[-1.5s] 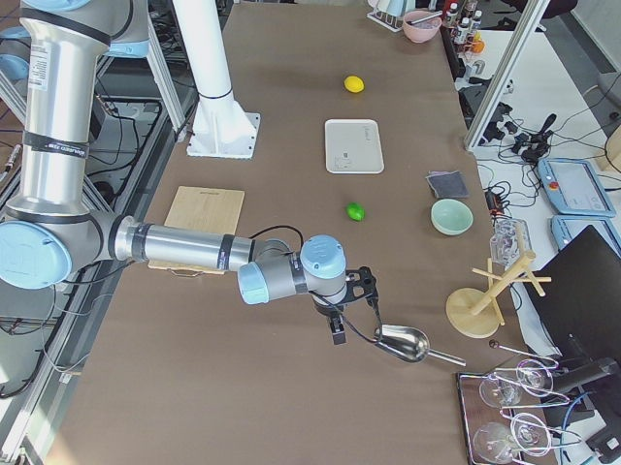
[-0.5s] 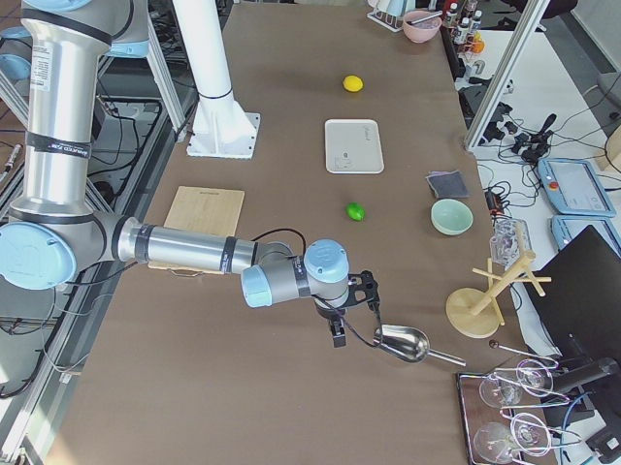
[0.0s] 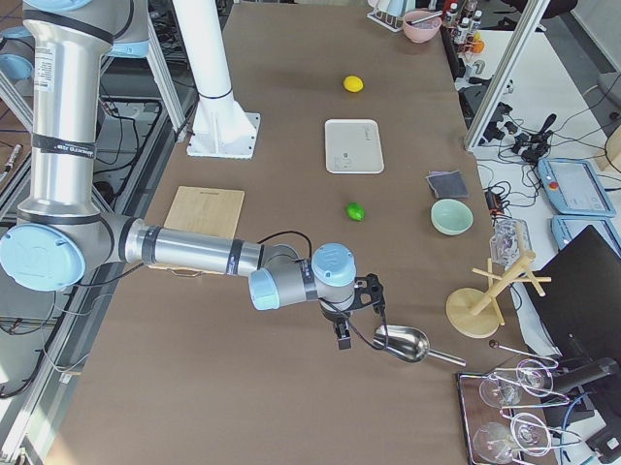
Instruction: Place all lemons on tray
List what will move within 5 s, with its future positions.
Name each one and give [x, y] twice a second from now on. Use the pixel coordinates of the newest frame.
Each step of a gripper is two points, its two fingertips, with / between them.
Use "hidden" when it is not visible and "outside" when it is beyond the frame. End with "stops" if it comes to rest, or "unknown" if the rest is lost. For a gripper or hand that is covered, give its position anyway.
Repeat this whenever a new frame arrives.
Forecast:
left gripper: [344, 349]/[343, 344] [348, 328]/[347, 323] [352, 307]/[351, 303] [355, 286]/[354, 281] [356, 261]/[355, 256] [356, 236]/[356, 231] [353, 228]/[353, 220] [349, 224]/[350, 215] [344, 220]/[348, 212] stops
right gripper: outside outside outside [352, 18]/[352, 15] [351, 46]/[351, 42] [350, 73]/[350, 69] [349, 84]/[349, 78] [350, 88]/[350, 82] stops

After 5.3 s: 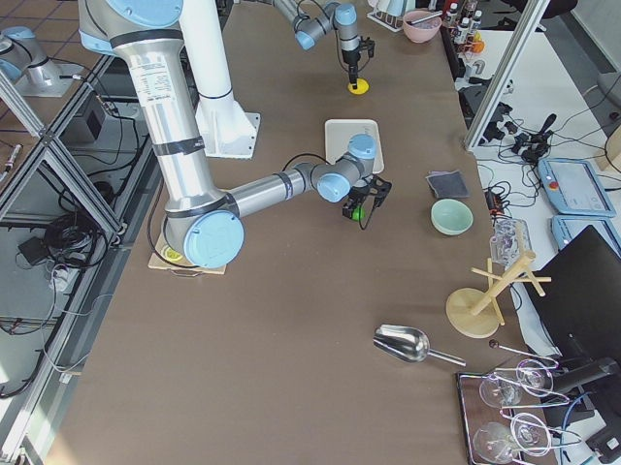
yellow lemon: [358, 86] hidden hidden hidden hidden hidden [353, 124] stops
green lime: [356, 213] [355, 194] [355, 174] [354, 155] [353, 157] [351, 159] hidden hidden [351, 159] stops
left gripper: [347, 216]/[352, 209] [347, 197]/[352, 190] [347, 178]/[352, 171] [347, 159]/[351, 152] [350, 162]/[353, 155] [354, 168]/[357, 160] [358, 221]/[358, 215] [350, 294]/[350, 289] [344, 341]/[343, 336] [341, 348]/[340, 343] [338, 355]/[337, 350]
right gripper: [355, 90]/[354, 83] [354, 100]/[353, 94] [353, 111]/[352, 104] [351, 121]/[351, 114] [351, 122]/[351, 114] [352, 118]/[352, 111] [353, 80]/[353, 75] [351, 39]/[351, 36] [349, 15]/[349, 12] outside outside

